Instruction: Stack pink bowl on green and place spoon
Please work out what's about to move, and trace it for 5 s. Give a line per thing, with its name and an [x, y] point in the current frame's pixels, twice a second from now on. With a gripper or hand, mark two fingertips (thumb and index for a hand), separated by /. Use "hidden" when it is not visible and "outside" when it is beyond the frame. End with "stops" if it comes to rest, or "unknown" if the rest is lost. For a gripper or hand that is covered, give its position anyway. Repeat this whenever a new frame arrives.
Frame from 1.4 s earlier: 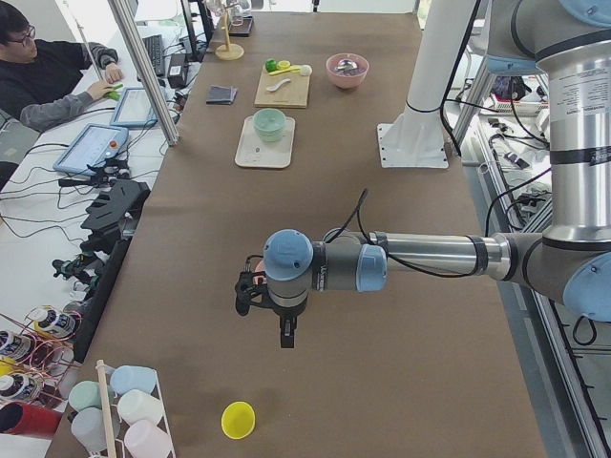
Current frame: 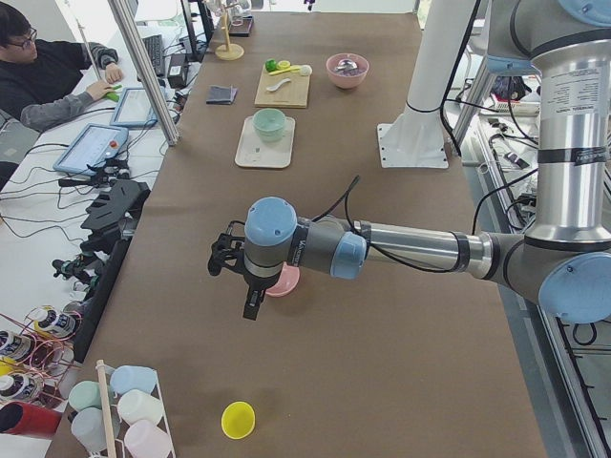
small pink bowl: [277, 278] [277, 278] [277, 278] [277, 278] [277, 278] [276, 276] [274, 273] [268, 234] [261, 185] [259, 147] [264, 132]
robot's left gripper: [252, 312]/[263, 279] [237, 311]/[251, 278] [237, 286]/[252, 256] [240, 293]/[253, 265] [246, 298]/[259, 273] [255, 295]/[265, 278] [261, 288]/[262, 286] [262, 271]/[263, 270] [256, 211]/[257, 210] [264, 154]/[264, 153] [275, 124]/[275, 124]
robot's right gripper: [308, 10]/[305, 3] [304, 10]/[298, 4] [300, 21]/[294, 15] [293, 41]/[287, 34] [292, 47]/[287, 40] stops

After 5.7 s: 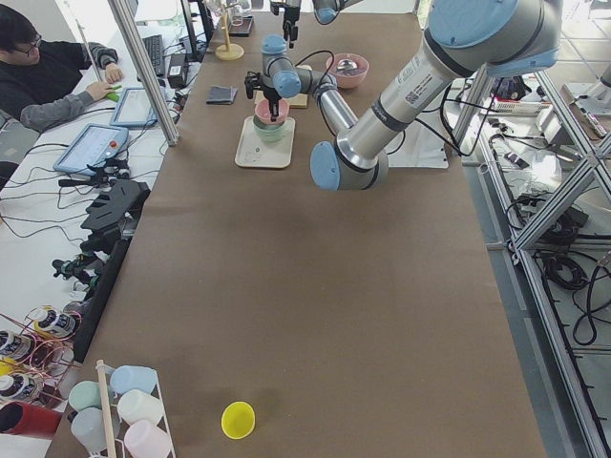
robot's left gripper: [274, 121]/[273, 121] [270, 127]/[270, 127] [271, 130]/[270, 129] [271, 130]/[271, 130] [265, 136]/[266, 123] [250, 170]/[259, 150] [233, 238]/[252, 216] [241, 282]/[261, 257] [243, 286]/[264, 261] stops
robot's right gripper: [290, 48]/[284, 41] [289, 48]/[284, 41] [289, 48]/[283, 41] [289, 48]/[283, 41] [287, 48]/[281, 41] [285, 49]/[278, 42] [287, 53]/[277, 47] [288, 70]/[277, 62] [288, 82]/[278, 74] [287, 84]/[280, 78] [287, 84]/[281, 80]

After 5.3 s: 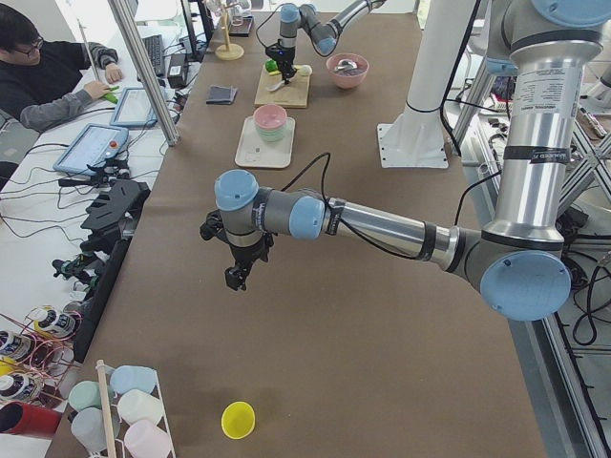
white spoon: [278, 85] [271, 83] [265, 83] [274, 97] [276, 109] [277, 119] stops
robot's left gripper: [243, 287]/[264, 262] [243, 287]/[264, 262] [243, 287]/[264, 262] [244, 288]/[264, 263] [246, 291]/[266, 265] [247, 292]/[267, 266] [248, 293]/[268, 267] [261, 313]/[274, 282] [286, 344]/[293, 308] [282, 337]/[286, 300] [283, 338]/[287, 301]
robot's right gripper: [285, 84]/[283, 82] [280, 82]/[278, 80] [277, 84]/[276, 82] [286, 100]/[286, 98] [287, 114]/[288, 111] [285, 116]/[286, 111] [279, 113]/[281, 100] [266, 92]/[268, 79] [260, 57]/[261, 45] [269, 28]/[270, 19] [290, 10]/[290, 1]

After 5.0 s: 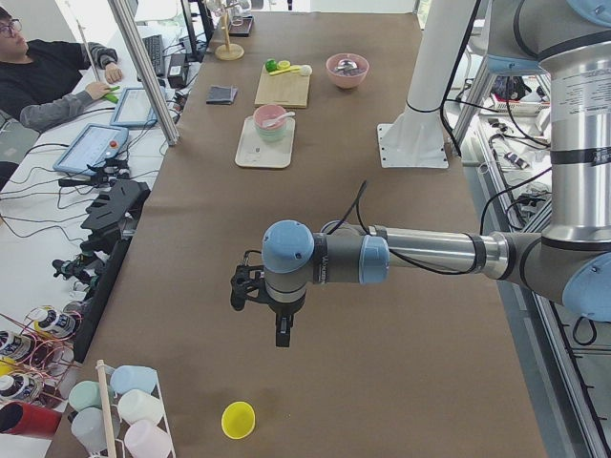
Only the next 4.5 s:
hand on the right: [107, 77]/[111, 82] [107, 77]/[111, 82] [107, 77]/[111, 82] [107, 77]/[110, 82] [106, 77]/[110, 82] [106, 77]/[110, 82] [106, 77]/[110, 82] [106, 77]/[110, 82] [99, 72]/[96, 73] [95, 68]/[87, 67]
robot's right gripper: [290, 10]/[291, 1] [308, 9]/[310, 0] stops

